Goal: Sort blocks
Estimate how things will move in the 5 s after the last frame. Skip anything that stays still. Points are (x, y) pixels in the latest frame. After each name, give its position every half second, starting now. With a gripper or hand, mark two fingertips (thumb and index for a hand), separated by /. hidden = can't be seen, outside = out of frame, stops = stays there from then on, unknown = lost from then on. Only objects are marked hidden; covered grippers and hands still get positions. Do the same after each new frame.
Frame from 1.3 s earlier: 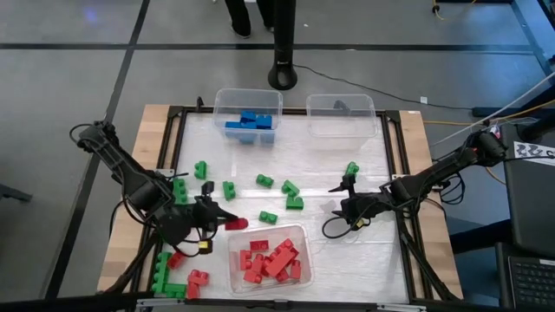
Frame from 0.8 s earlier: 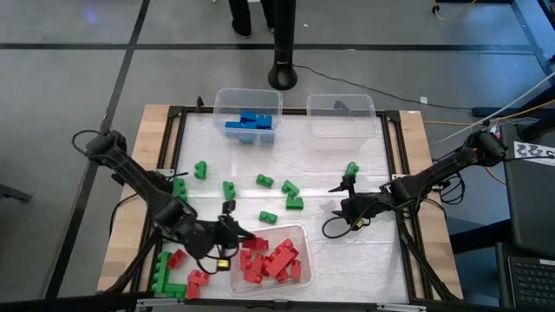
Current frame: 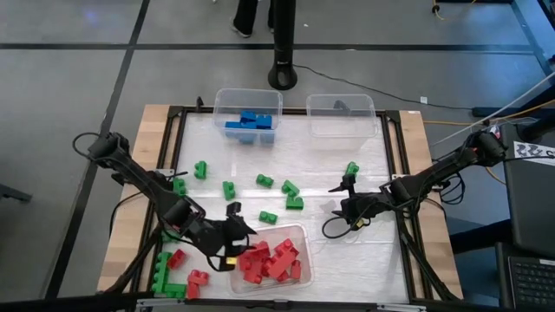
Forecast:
red block: hidden hidden hidden hidden hidden hidden hidden hidden (241, 227) (261, 241) (267, 246)
robot's left gripper: (257, 234)/(256, 247) (215, 212)/(218, 223) (194, 215)/(197, 225) (187, 219)/(189, 230) (189, 220)/(190, 230) (191, 225)/(191, 227) (193, 228)/(194, 229) (213, 227)/(213, 228) (248, 230)/(248, 231) (265, 245)/(264, 247) (269, 245)/(268, 252)

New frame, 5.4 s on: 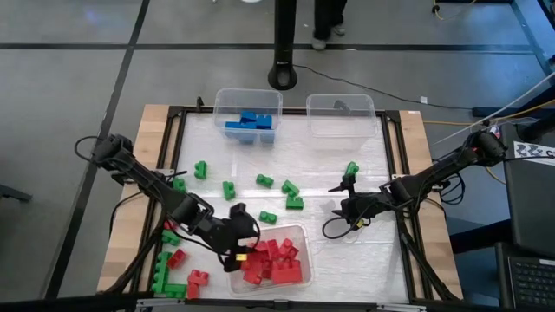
red block: (172, 224) hidden hidden hidden hidden hidden hidden hidden hidden hidden (224, 221)
hand on the left: outside outside outside outside outside (365, 7)/(361, 10) (361, 7)/(357, 10) (358, 7)/(353, 10) (355, 7)/(350, 10) outside (371, 20)/(367, 23)
hand on the right: outside outside outside outside (421, 18)/(425, 22) (429, 40)/(432, 46) (412, 45)/(416, 51) (395, 50)/(400, 56) (377, 54)/(382, 60) (370, 62)/(374, 69) (392, 85)/(396, 92)
robot's left gripper: (259, 236)/(259, 250) (217, 224)/(221, 235) (199, 210)/(208, 217) (177, 220)/(187, 226) (168, 220)/(178, 225) (166, 221)/(175, 225) (163, 222)/(171, 225) (164, 222)/(170, 225) (168, 221)/(169, 221) (182, 222)/(182, 223) (223, 216)/(224, 217)

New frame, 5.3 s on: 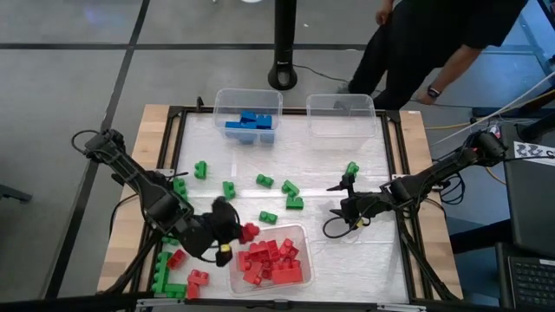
red block: (248, 232) (256, 246) (277, 244) stops
red block: (176, 259) (176, 259) (176, 259) (176, 259) hidden hidden hidden hidden hidden hidden (212, 243)
hand on the left: (385, 22)/(381, 25) (375, 25)/(371, 29) (378, 36)/(373, 39) (450, 67)/(442, 70) (465, 107)/(467, 114) outside outside outside outside outside outside
hand on the right: (414, 98)/(419, 104) (432, 73)/(437, 77) (460, 55)/(464, 63) (506, 58)/(512, 63) outside outside outside outside outside outside outside
robot's left gripper: (249, 232)/(249, 232) (261, 249)/(261, 250) (265, 242)/(265, 251) (243, 243)/(244, 257) (202, 244)/(208, 255) (188, 254)/(197, 261) (183, 255)/(193, 263) (180, 255)/(189, 263) (181, 255)/(187, 260) (185, 257)/(185, 258) (201, 252)/(201, 252)

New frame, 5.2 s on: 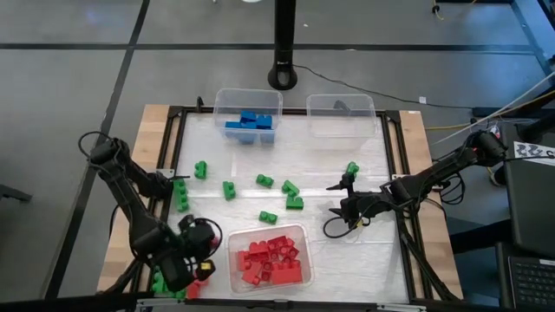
red block: (212, 243) (251, 240) (259, 243) (265, 245) stops
red block: (199, 277) (199, 277) (199, 277) (199, 277) (199, 277) hidden (199, 277) (200, 274) (203, 266) (205, 262) (207, 257)
robot's left gripper: (217, 244)/(218, 245) (257, 243)/(257, 244) (261, 237)/(263, 248) (233, 285)/(232, 298) (245, 269)/(244, 282) (209, 292)/(212, 304) (203, 282)/(205, 292) (201, 273)/(203, 284) (203, 263)/(204, 272) (205, 262)/(205, 265) (207, 256)/(208, 260)

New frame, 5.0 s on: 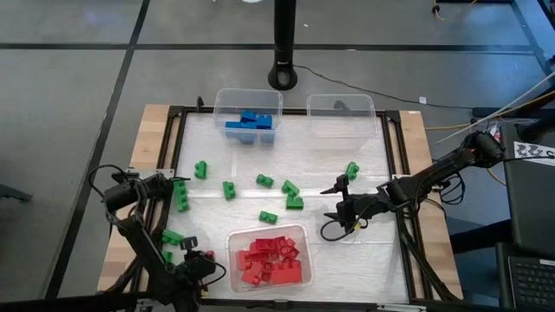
red block: (258, 250) (258, 250) (258, 250) (258, 250) hidden hidden hidden (258, 250) (256, 251) (233, 256) (218, 258)
red block: (272, 251) (272, 251) (272, 251) (272, 251) (272, 251) (272, 251) (272, 251) (272, 251) (270, 251) (245, 252) (228, 252)
red block: (277, 243) (277, 243) (277, 243) (277, 243) (277, 243) (277, 244) (277, 244) (277, 244) (275, 244) (248, 245) (228, 247)
red block: (265, 245) (265, 245) (265, 245) (265, 245) (265, 246) (265, 247) (265, 247) (265, 248) (262, 248) (238, 252) (222, 254)
red block: (207, 257) (207, 257) (207, 257) (214, 260) (237, 256) (260, 252) (276, 250) (278, 250) (277, 250) (253, 250) (235, 249)
large red block: (286, 274) (286, 274) (286, 274) (286, 274) (286, 274) (286, 274) (286, 274) (286, 274) (284, 273) (263, 269) (246, 268)
clear container with red blocks: (270, 259) (270, 259) (270, 259) (270, 259) (270, 259) (270, 259) (270, 259) (270, 259) (267, 259) (240, 263) (223, 266)
robot's left gripper: (207, 256)/(208, 260) (209, 254)/(209, 255) (210, 255)/(210, 255) (216, 253)/(216, 253) (252, 249)/(252, 249) (266, 244)/(267, 245) (261, 249)/(263, 263) (220, 274)/(222, 288) (237, 261)/(241, 274) (216, 294)/(219, 306) (211, 276)/(215, 288)

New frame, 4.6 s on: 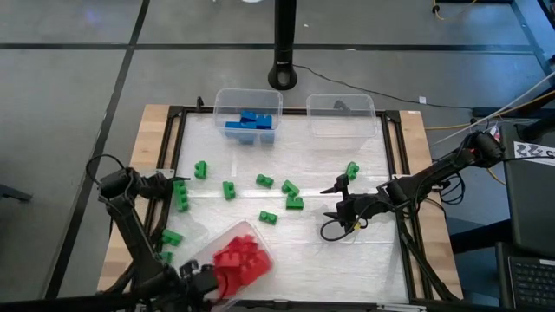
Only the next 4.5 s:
red block: (223, 258) (217, 258) hidden hidden hidden (232, 229) stops
red block: (234, 252) (226, 252) hidden hidden hidden (243, 222) stops
red block: (236, 245) (225, 247) hidden hidden hidden (245, 214) stops
red block: (227, 253) (220, 254) hidden hidden hidden (236, 224) stops
red block: (243, 250) (233, 249) hidden hidden (251, 217) stops
large red block: (254, 268) (244, 269) (250, 255) (257, 241) (262, 234) stops
clear container with red blocks: (229, 265) (222, 266) (229, 253) (236, 239) (242, 229) stops
robot's left gripper: (213, 291)/(216, 304) (214, 269)/(218, 281) (236, 230)/(241, 241) (261, 205)/(264, 216) (247, 227)/(249, 239) (205, 283)/(207, 296) (193, 296)/(195, 306) (195, 283)/(200, 297) (189, 286)/(192, 304) (191, 283)/(194, 300)

